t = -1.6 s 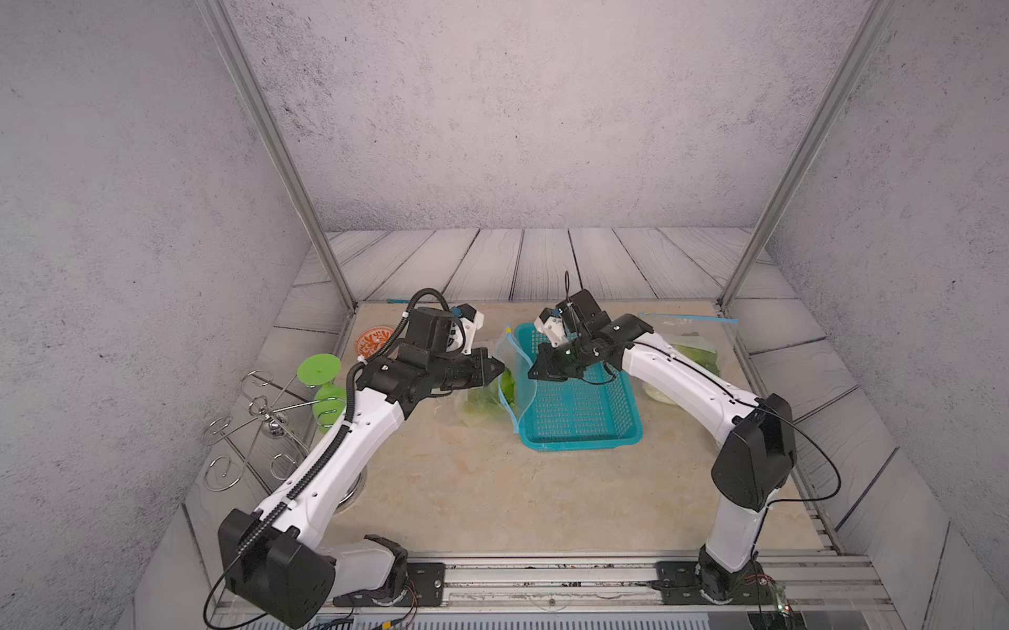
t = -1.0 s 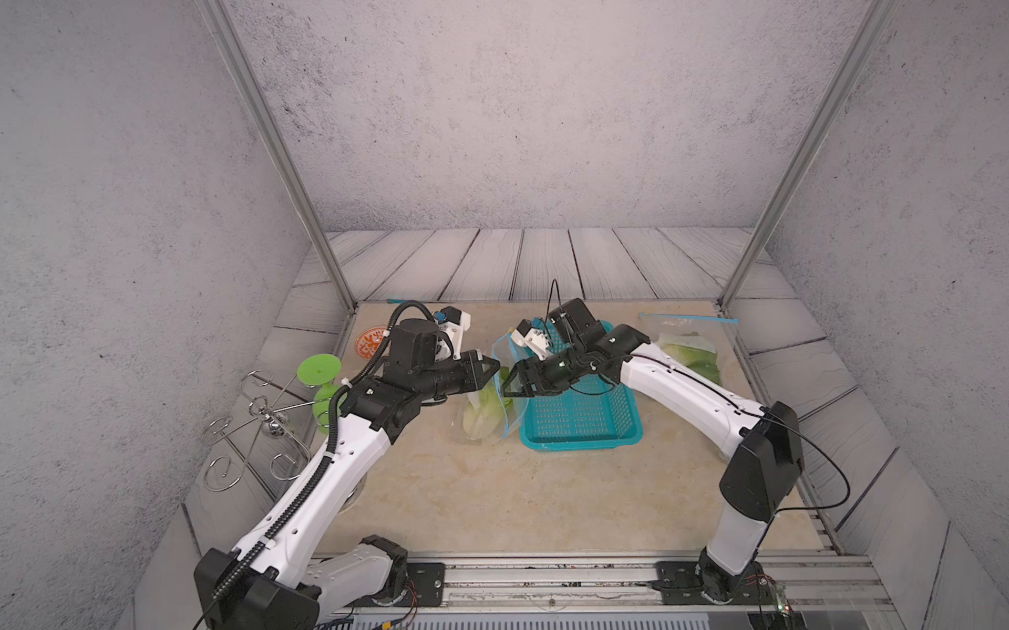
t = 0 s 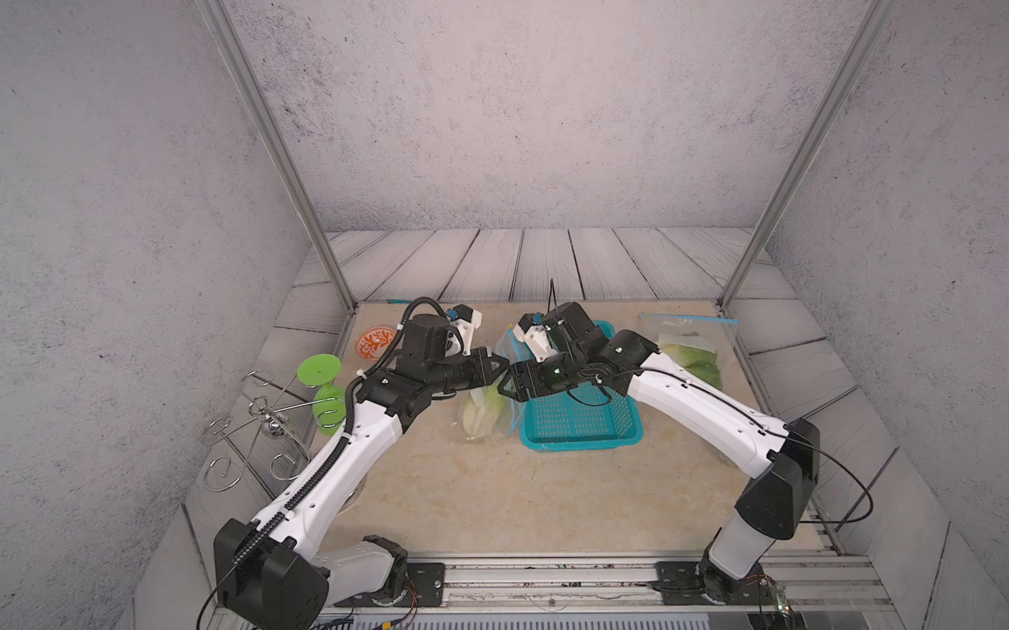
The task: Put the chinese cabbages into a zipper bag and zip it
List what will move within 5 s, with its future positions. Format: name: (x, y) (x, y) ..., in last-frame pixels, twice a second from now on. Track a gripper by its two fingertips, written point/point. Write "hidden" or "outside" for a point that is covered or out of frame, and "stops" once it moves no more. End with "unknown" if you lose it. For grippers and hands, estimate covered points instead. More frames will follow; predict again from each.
clear zipper bag with blue seal: (492, 392) (505, 410) (519, 427) (532, 437) (541, 435) stops
chinese cabbage: (482, 411) (492, 438) (501, 464) (514, 480) (525, 479) stops
robot's left gripper: (508, 363)/(508, 363) (484, 345)/(501, 343) (413, 337)/(441, 337) (440, 347)/(468, 348) (476, 367)/(486, 367) (494, 374)/(500, 376) (489, 372)/(495, 377) (503, 386)/(508, 393) (511, 393)/(514, 398) (501, 377)/(502, 379) (492, 382)/(501, 391)
robot's right gripper: (500, 389)/(527, 383) (510, 379)/(511, 379) (500, 394)/(501, 393) (560, 395)/(560, 395) stops

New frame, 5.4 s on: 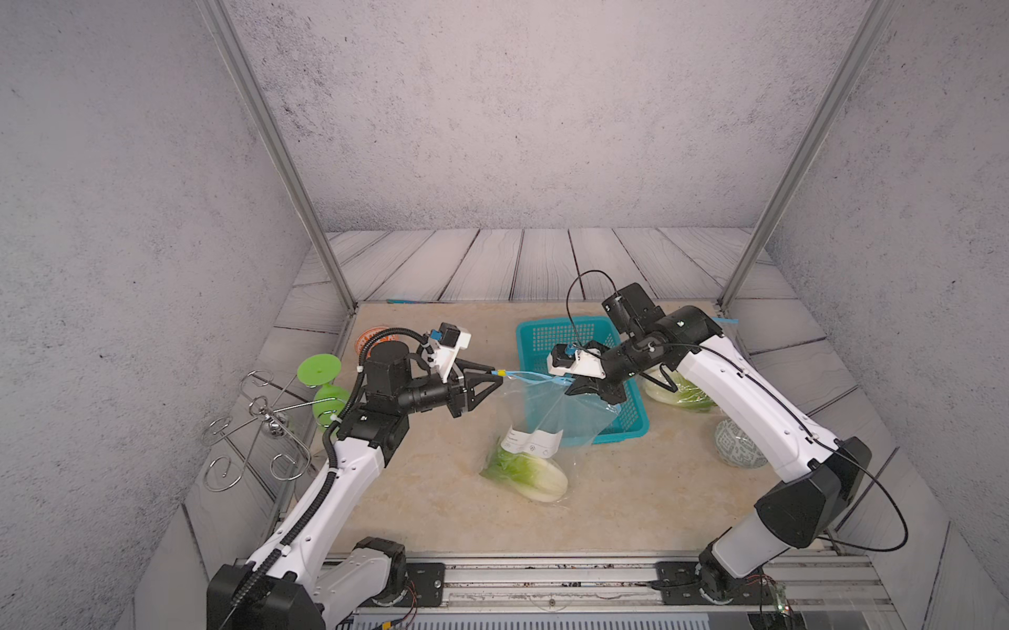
clear zipper bag with blue seal: (549, 432) (549, 432) (550, 432) (553, 433) (555, 435) (555, 435) (550, 435) (536, 422) (519, 417) (493, 410) (468, 403)
chinese cabbage: (527, 474) (527, 475) (528, 476) (529, 477) (530, 479) (530, 479) (530, 477) (522, 474) (512, 471) (494, 453) (476, 436)
robot's left gripper: (495, 370)/(502, 379) (500, 376)/(503, 381) (502, 382)/(502, 382) (504, 377)/(504, 377) (506, 381)/(507, 381) (506, 380)/(506, 381) (500, 382)/(501, 383) (477, 364)/(478, 364) (461, 359)/(461, 359) (408, 359)/(409, 359) (375, 356)/(401, 350)
robot's right gripper: (567, 393)/(567, 392) (566, 394)/(566, 393) (564, 396)/(563, 384) (541, 372)/(545, 344) (507, 377)/(509, 363) (502, 377)/(503, 371) (507, 382)/(507, 379) (554, 376)/(555, 373) (584, 371)/(585, 369) (583, 373)/(601, 361) (592, 363)/(616, 359)

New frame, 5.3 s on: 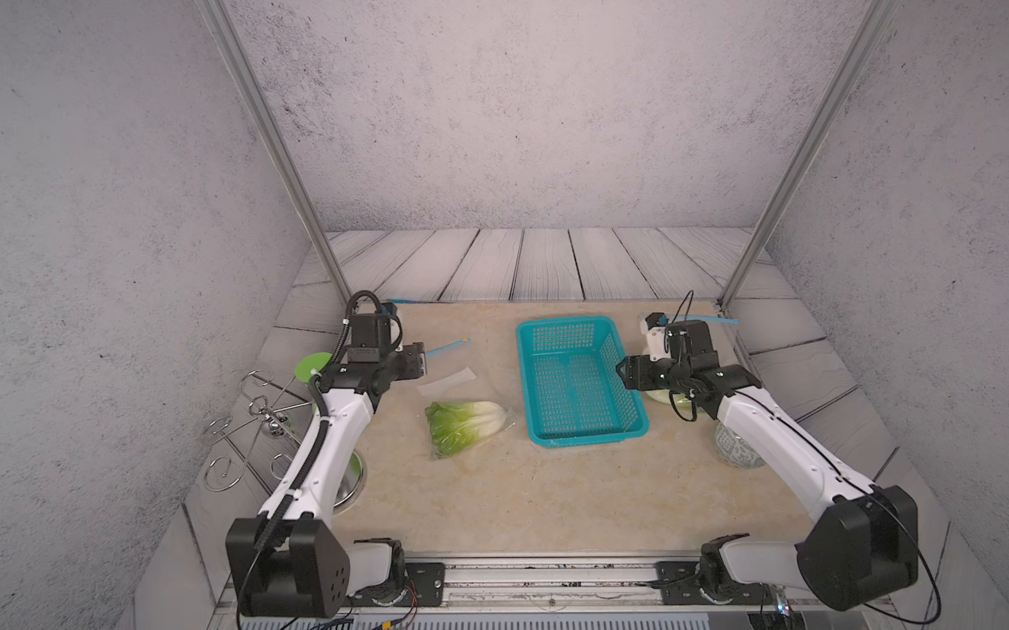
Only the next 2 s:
robot's left gripper: (394, 358)/(423, 355) (404, 384)/(435, 384) (396, 393)/(432, 395) stops
robot's right gripper: (617, 368)/(647, 367) (686, 390)/(725, 398) (666, 386)/(707, 391) stops

